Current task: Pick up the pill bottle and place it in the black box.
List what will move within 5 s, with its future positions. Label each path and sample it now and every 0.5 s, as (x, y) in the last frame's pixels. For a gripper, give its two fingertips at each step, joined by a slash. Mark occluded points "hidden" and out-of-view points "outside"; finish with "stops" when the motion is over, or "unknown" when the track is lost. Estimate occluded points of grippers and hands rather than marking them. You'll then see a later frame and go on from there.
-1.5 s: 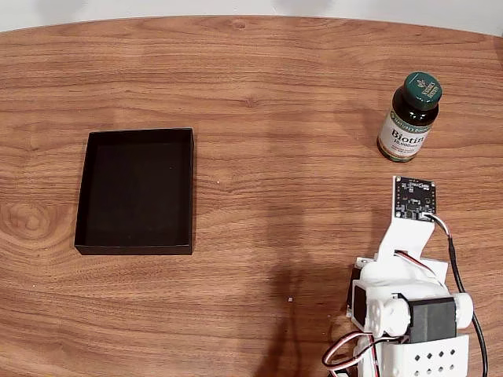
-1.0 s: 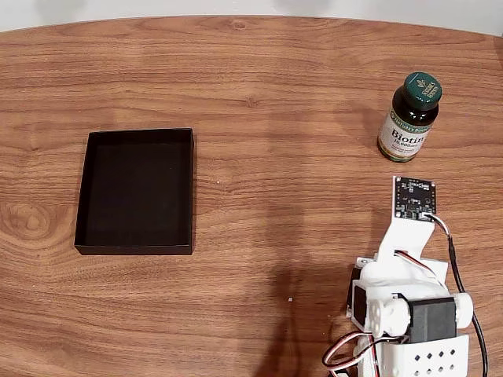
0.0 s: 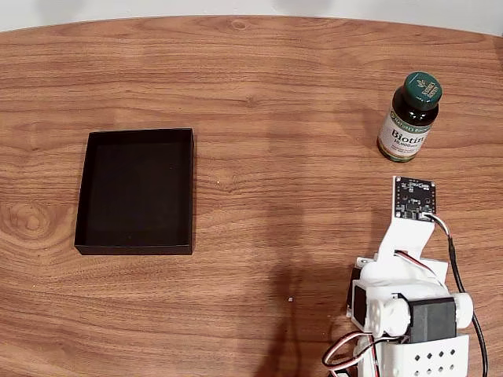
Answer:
gripper: (384, 187)/(384, 187) (384, 187)/(384, 187) (396, 182)/(396, 186) (418, 159)/(416, 172) (464, 113)/(454, 140) (489, 98)/(474, 125) (486, 97)/(471, 125) (482, 74)/(467, 102) (471, 61)/(461, 87) (461, 59)/(453, 84) (455, 54)/(449, 75)

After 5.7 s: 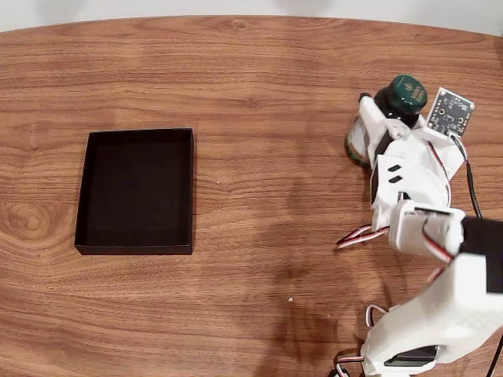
green-capped pill bottle: (385, 122) (333, 123) (281, 124) (221, 145) (173, 155) (135, 157) (135, 163) (136, 161) (141, 161) (150, 161) (160, 160)
gripper: (432, 53)/(430, 70) (385, 33)/(382, 52) (313, 33)/(306, 51) (237, 62)/(225, 80) (183, 61)/(171, 80) (146, 74)/(138, 91) (145, 91)/(140, 105) (152, 91)/(147, 105) (168, 99)/(164, 116) (184, 94)/(181, 112) (220, 82)/(215, 101)

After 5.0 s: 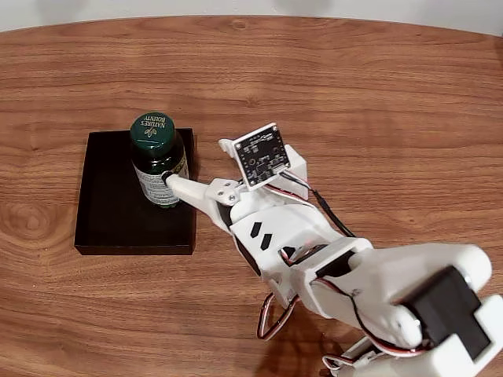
gripper: (220, 82)/(215, 101) (252, 81)/(245, 101) (312, 86)/(306, 107) (359, 98)/(356, 119) (392, 131)/(393, 142) (395, 159)/(395, 160) (392, 175)/(392, 175) (394, 186)/(394, 186) stops

